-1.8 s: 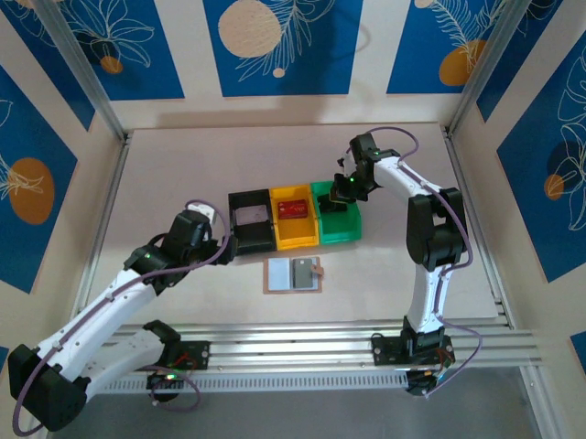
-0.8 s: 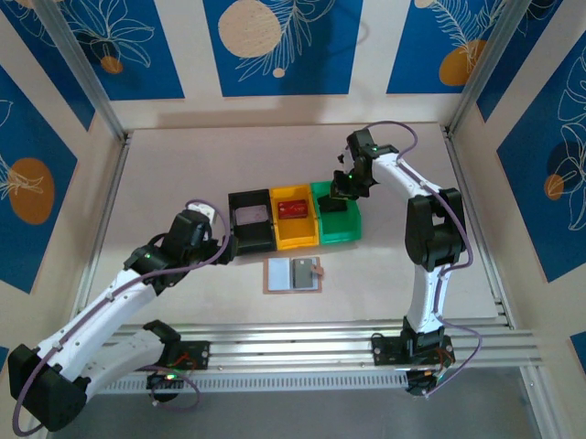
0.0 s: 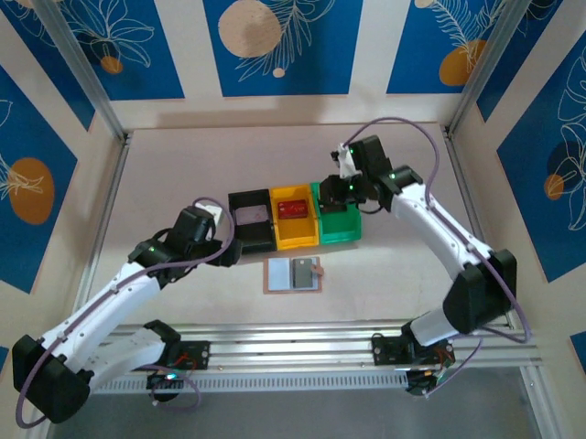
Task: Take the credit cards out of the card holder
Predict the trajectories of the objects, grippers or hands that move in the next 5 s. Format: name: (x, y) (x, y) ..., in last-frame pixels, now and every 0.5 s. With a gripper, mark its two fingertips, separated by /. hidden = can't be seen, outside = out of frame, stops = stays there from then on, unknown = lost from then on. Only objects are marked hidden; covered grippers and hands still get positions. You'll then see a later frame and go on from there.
robot's left gripper: (200, 238)/(234, 245) (230, 252)/(261, 255) (258, 268)/(288, 269) (270, 274)/(300, 274) (281, 271)/(312, 272) (287, 275)/(307, 275) (289, 277)/(304, 277) (290, 277)/(301, 277) (291, 276)/(300, 276) (293, 274)/(301, 274) (288, 272)/(298, 273)
robot's right gripper: (321, 193)/(326, 193) (316, 252)/(320, 252) (312, 264)/(314, 264) (315, 265)/(316, 265) (317, 266)/(318, 267) (319, 268)/(320, 268) (320, 267)/(320, 267) (319, 269)/(319, 269) stops

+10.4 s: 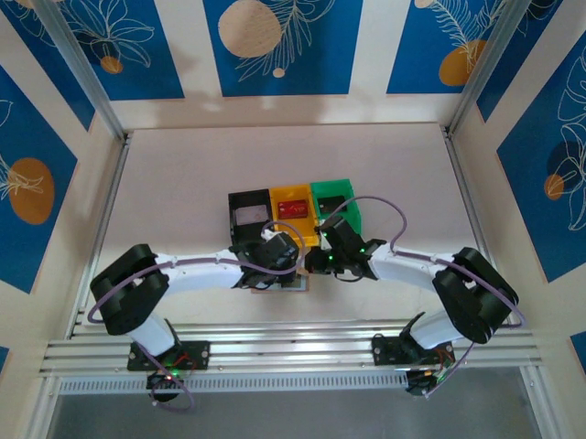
robot's left gripper: (285, 270)/(292, 270) (282, 272)/(289, 272) (280, 271)/(287, 271) (279, 271)/(287, 271) (279, 271)/(287, 271) (279, 272)/(287, 271) (280, 272)/(286, 271) (278, 273)/(284, 272) (277, 274)/(283, 273) stops
robot's right gripper: (307, 263)/(307, 263) (303, 261)/(303, 261) (303, 262)/(303, 262) (302, 262)/(303, 262) (300, 263)/(301, 264) (300, 263)/(300, 263) (299, 263)/(300, 263) (297, 263)/(297, 263) stops

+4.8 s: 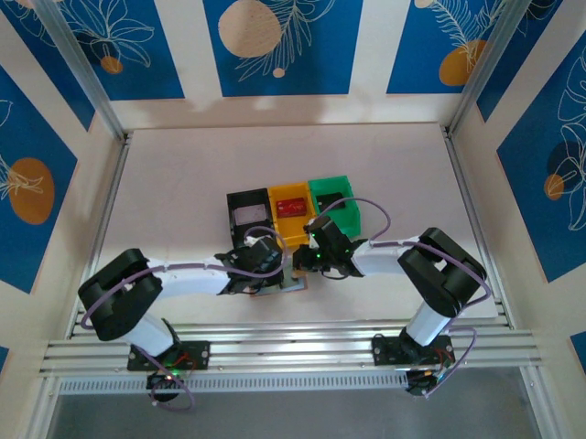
black credit card: (287, 273) (287, 273) (287, 273) (287, 274) (286, 274) (284, 273) (281, 272) (278, 270) stops
robot's left gripper: (278, 274)/(280, 274) (278, 274)/(279, 274) (280, 271)/(280, 271) (279, 269)/(279, 269) (277, 270)/(278, 270) (277, 268)/(277, 268) (274, 265)/(274, 265) (272, 265)/(272, 265) stops
robot's right gripper: (293, 262)/(294, 262) (295, 263)/(295, 263) (296, 266)/(297, 266) (298, 272)/(298, 272) (298, 267)/(298, 267) (292, 269)/(293, 269) (290, 268)/(291, 268) (288, 274)/(288, 274) (287, 268)/(294, 268) (290, 273)/(298, 272) (285, 274)/(292, 273)

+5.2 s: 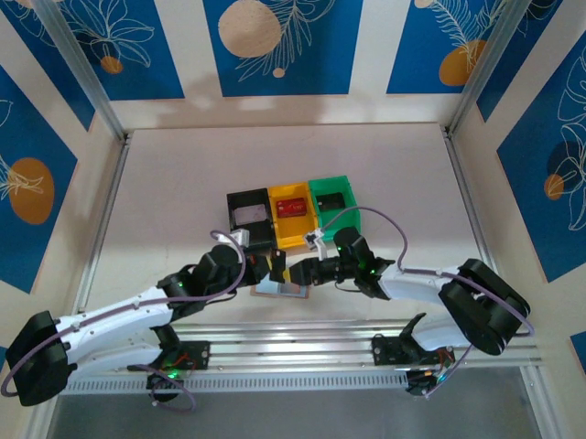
black credit card: (277, 266) (279, 265) (280, 264) (280, 263) (280, 263) (280, 262) (284, 264) (290, 268) (290, 274) (286, 279) (283, 284)
robot's left gripper: (269, 261)/(269, 261) (269, 262)/(269, 262) (270, 260)/(270, 260) (271, 258)/(272, 258) (270, 262)/(270, 262) (270, 262)/(270, 262) (256, 264)/(269, 262) (244, 253)/(272, 254) (259, 261)/(283, 268) (266, 269)/(284, 274) (271, 271)/(282, 274)
robot's right gripper: (284, 275)/(291, 273) (282, 276)/(288, 274) (279, 277)/(285, 275) (280, 275)/(284, 274) (282, 269)/(284, 268) (285, 269)/(286, 269) (292, 267)/(292, 267) (298, 275)/(299, 274) (298, 282)/(298, 282) (293, 288)/(293, 288) (291, 289)/(291, 289)

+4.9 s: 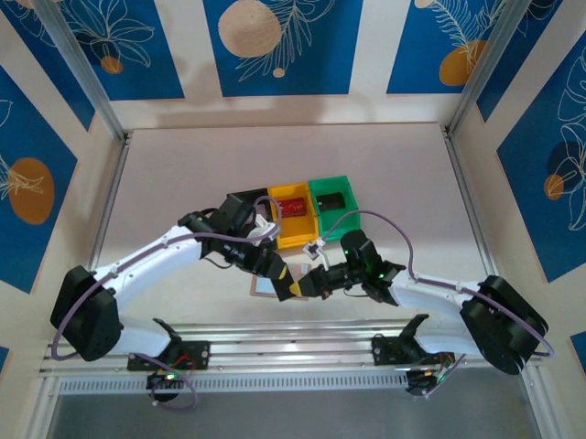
black credit card: (283, 284) (284, 284) (285, 284) (287, 284) (288, 276) (288, 265) (285, 251) (285, 243) (289, 238) (291, 238) (295, 240)
robot's left gripper: (270, 270)/(283, 274) (276, 272)/(278, 273) (278, 273)/(278, 273) (280, 274)/(280, 274) (280, 269)/(280, 269) (279, 256)/(279, 256) (276, 244)/(276, 244) (274, 240)/(274, 240) (275, 235)/(275, 235) (278, 235)/(278, 235) (283, 238)/(283, 238)
robot's right gripper: (291, 288)/(291, 288) (291, 290)/(291, 290) (293, 289)/(293, 289) (295, 290)/(295, 290) (293, 286)/(297, 283) (308, 268)/(314, 264) (319, 265)/(326, 261) (320, 261)/(325, 260) (313, 260)/(318, 259) (301, 252)/(306, 251) (299, 246)/(302, 246)

